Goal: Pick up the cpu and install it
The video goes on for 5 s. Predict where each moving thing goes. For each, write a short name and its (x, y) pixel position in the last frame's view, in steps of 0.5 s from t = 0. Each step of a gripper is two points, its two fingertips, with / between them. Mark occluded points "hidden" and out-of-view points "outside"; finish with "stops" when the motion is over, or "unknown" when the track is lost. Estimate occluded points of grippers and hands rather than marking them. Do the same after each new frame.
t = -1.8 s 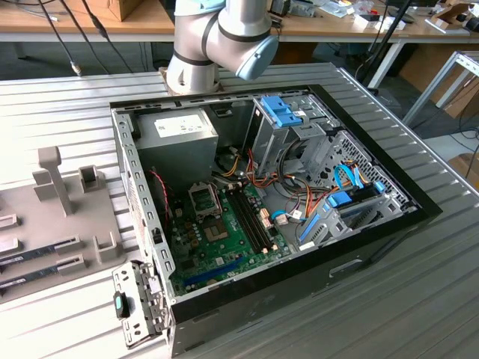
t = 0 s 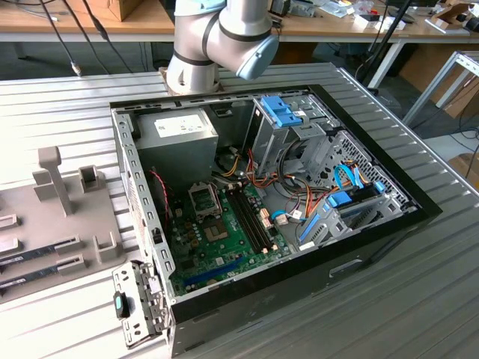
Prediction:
gripper: outside outside outside outside outside outside outside outside (2, 125)/outside (6, 125)/outside (11, 125)/outside

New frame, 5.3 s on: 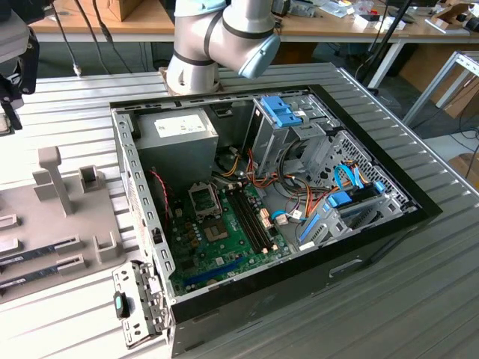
silver square CPU: (0, 125) (9, 125) (17, 126) (24, 127) (27, 127) (31, 128) (35, 128) (37, 129) (40, 130) (42, 131) (45, 132)
gripper: (13, 125)/outside (19, 125)/outside (26, 125)/outside (44, 126)/(5, 134) (47, 126)/(9, 135) (50, 127)/(12, 135) (54, 127)/(16, 136) (57, 128)/(19, 136) (59, 129)/(22, 137) (61, 129)/(24, 138) (63, 130)/(26, 138)

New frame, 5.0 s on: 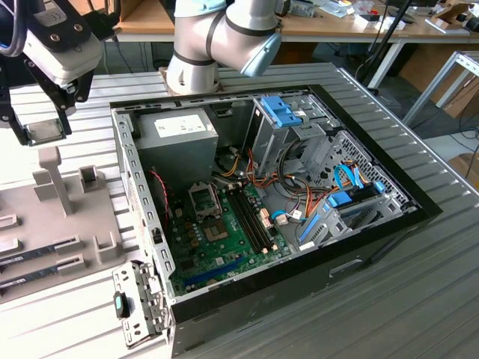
silver square CPU: (45, 132) (48, 132) (51, 133) (53, 133) (56, 134) (59, 135) (61, 135) (63, 136) (65, 136) (68, 137) (70, 138)
gripper: (63, 130)/(26, 138) (65, 131)/(29, 139) (69, 132)/(32, 140) (71, 132)/(35, 140) (74, 133)/(38, 141) (76, 133)/(41, 142) (78, 134)/(43, 142) (80, 134)/(45, 143) (83, 135)/(48, 143) (85, 136)/(50, 144) (86, 136)/(52, 144)

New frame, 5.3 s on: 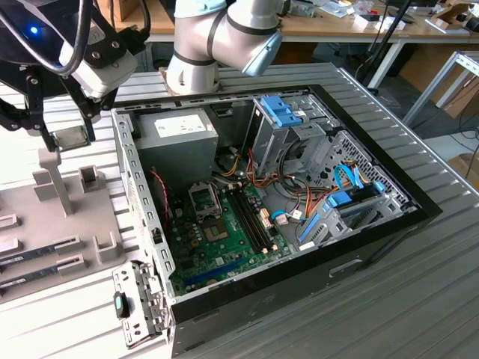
silver square CPU: (71, 138) (72, 139) (74, 140) (75, 140) (77, 141) (78, 142) (79, 142) (80, 143) stops
gripper: (87, 137)/(53, 145) (89, 138)/(55, 146) (90, 138)/(56, 147) (91, 139)/(58, 147) (93, 140)/(59, 148) (94, 141)/(61, 149) (95, 141)/(62, 150) (97, 142)/(63, 150) stops

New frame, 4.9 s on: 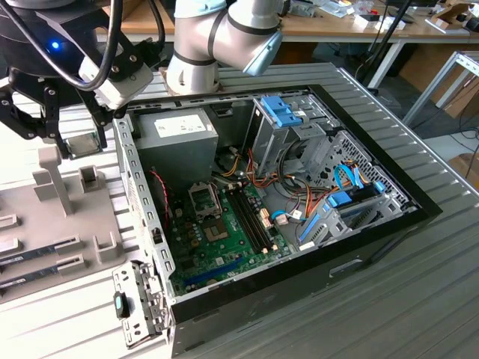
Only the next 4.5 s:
silver square CPU: (83, 144) (84, 145) (86, 145) (87, 145) (88, 146) (90, 146) (91, 146) stops
gripper: (99, 144)/(66, 152) (101, 144)/(68, 153) (102, 144)/(69, 153) (104, 144)/(71, 153) (105, 144)/(73, 153) (106, 144)/(74, 153) (107, 145)/(75, 153) stops

